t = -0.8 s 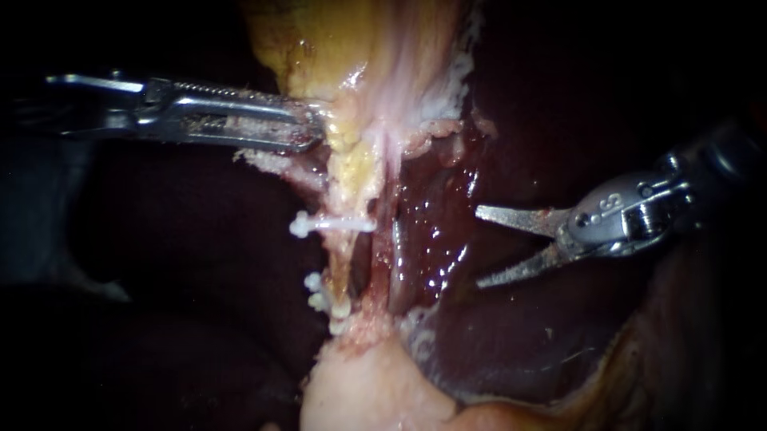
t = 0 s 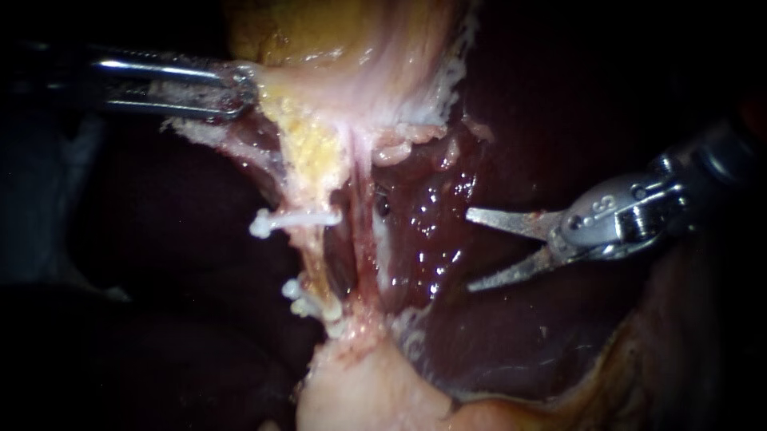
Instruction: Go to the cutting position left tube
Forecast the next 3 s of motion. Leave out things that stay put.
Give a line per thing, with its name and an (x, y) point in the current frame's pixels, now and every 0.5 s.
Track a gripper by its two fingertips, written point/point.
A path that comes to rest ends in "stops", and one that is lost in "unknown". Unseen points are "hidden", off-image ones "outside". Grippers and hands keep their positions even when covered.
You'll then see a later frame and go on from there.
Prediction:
yellowish tube with white clips: (313, 220) (313, 221) (314, 221) (314, 221) (309, 224) (300, 229) (296, 236)
right gripper: (466, 214)/(469, 289) (411, 217)/(407, 287) (356, 221)/(346, 285) (301, 224)/(285, 283) (250, 231)/(239, 293) (222, 244)/(216, 309) (210, 260)/(204, 328)

